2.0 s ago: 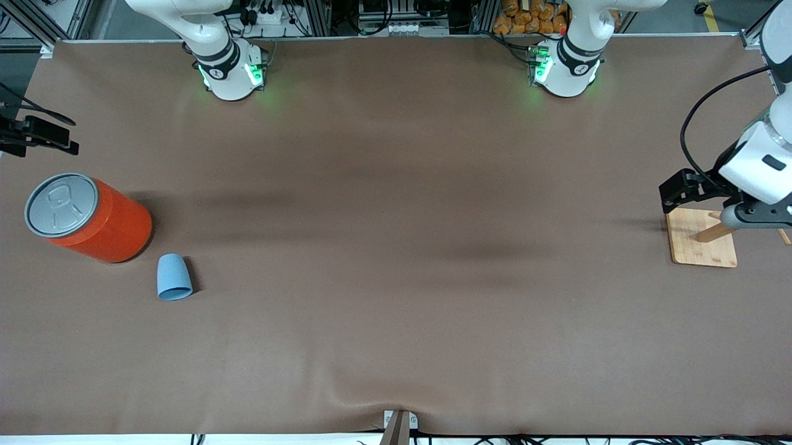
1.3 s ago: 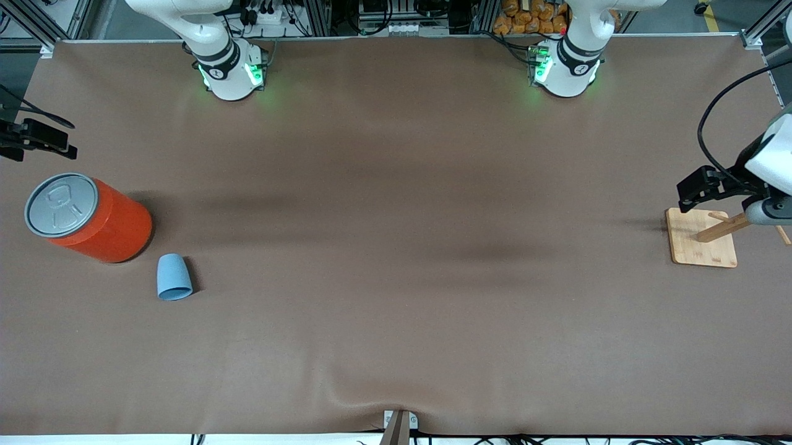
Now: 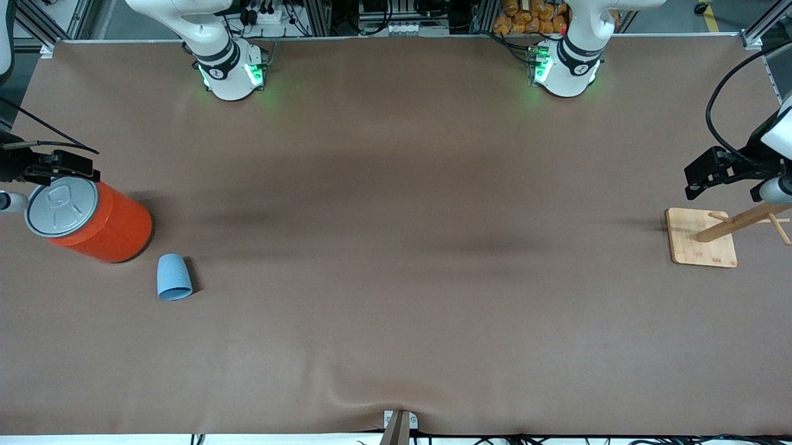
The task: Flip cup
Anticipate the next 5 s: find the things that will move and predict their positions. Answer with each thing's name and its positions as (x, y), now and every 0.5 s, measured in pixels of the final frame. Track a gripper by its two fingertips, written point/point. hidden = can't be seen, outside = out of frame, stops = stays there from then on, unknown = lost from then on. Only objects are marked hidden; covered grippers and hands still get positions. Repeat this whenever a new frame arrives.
light blue cup: (174, 277) (174, 277) (174, 277) (174, 277) (182, 282) (196, 286) (276, 271) (355, 257) (371, 256) (385, 260) (385, 260)
robot's right gripper: (51, 181)/(97, 177) (67, 214)/(111, 207) (112, 256)/(151, 247) (144, 282)/(177, 268) (155, 288)/(182, 274) (181, 295)/(203, 277) (274, 289)/(283, 261) (361, 268)/(361, 240) (371, 266)/(369, 239) (374, 270)/(371, 238) (363, 271)/(364, 238)

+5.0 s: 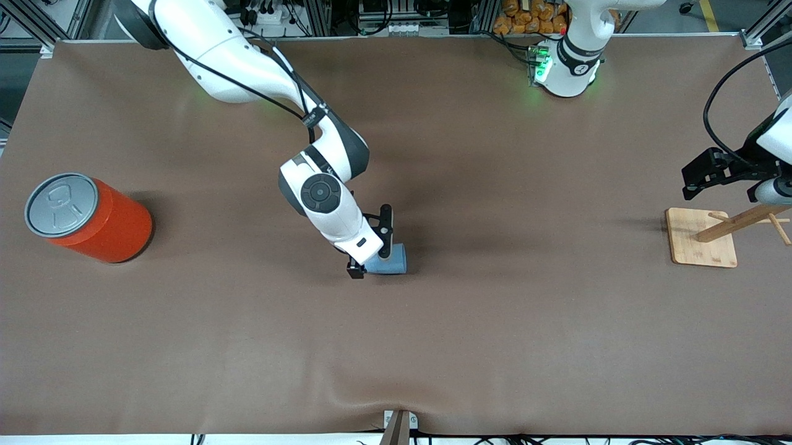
robot's left gripper: (687, 196)/(747, 197) (686, 196)/(746, 197) (683, 196)/(743, 198) (676, 195)/(734, 198) (642, 211)/(697, 216) (525, 236)/(567, 243) (452, 252)/(482, 252) (416, 260)/(437, 255) (400, 261)/(416, 256) (390, 255)/(400, 252) (386, 256)/(388, 256)
robot's right gripper: (363, 271)/(364, 238) (327, 279)/(342, 244) (232, 270)/(260, 235) (149, 235)/(187, 203) (96, 182)/(144, 163) (48, 152)/(98, 143) (50, 144)/(99, 141) (31, 141)/(83, 139) (35, 142)/(89, 141) (41, 146)/(94, 147) (47, 152)/(99, 151)

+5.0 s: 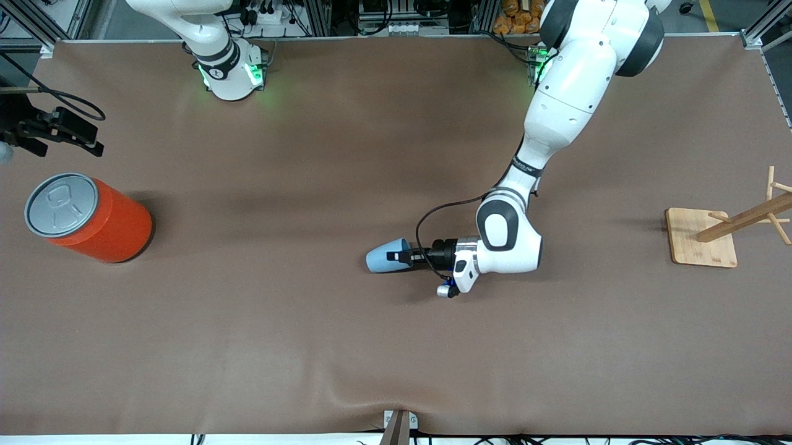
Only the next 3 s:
light blue cup: (389, 257) (431, 277) (546, 293) (570, 281) (595, 269) stops
robot's left gripper: (386, 256)/(388, 256) (421, 280)/(422, 280) (545, 294)/(547, 294) (588, 277)/(590, 276) (588, 267)/(596, 266) (604, 249)/(637, 250) (659, 198)/(708, 196)
robot's right gripper: (47, 152)/(99, 151) (53, 161)/(103, 162) (31, 156)/(80, 160) (38, 158)/(89, 160) stops

